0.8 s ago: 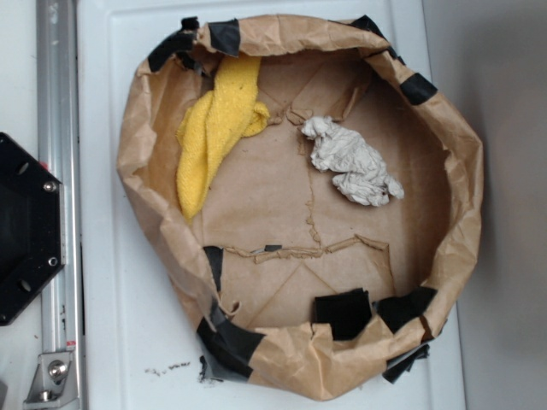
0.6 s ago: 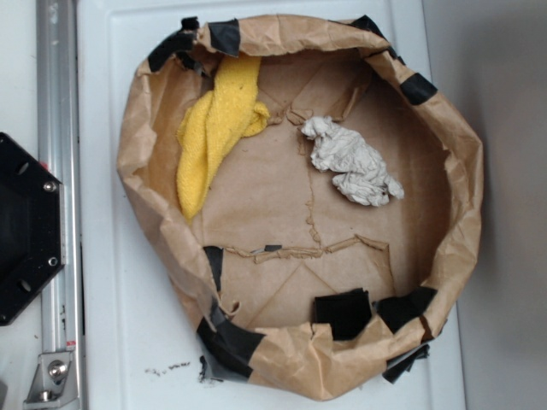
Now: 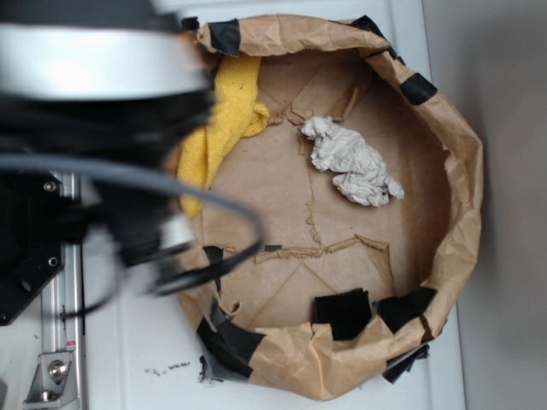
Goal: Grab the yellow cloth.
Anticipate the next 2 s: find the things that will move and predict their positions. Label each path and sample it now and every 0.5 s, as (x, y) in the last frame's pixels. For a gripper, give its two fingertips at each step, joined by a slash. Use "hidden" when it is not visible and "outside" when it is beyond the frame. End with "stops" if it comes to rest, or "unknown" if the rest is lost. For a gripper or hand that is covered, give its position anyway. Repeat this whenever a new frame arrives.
yellow cloth: (217, 126) (217, 126) (219, 120) (226, 117) (214, 110)
black robot gripper: (154, 98)/(141, 201) (234, 93)/(226, 179) (244, 89)/(235, 161) (241, 105)/(237, 134) (223, 102)/(221, 117)

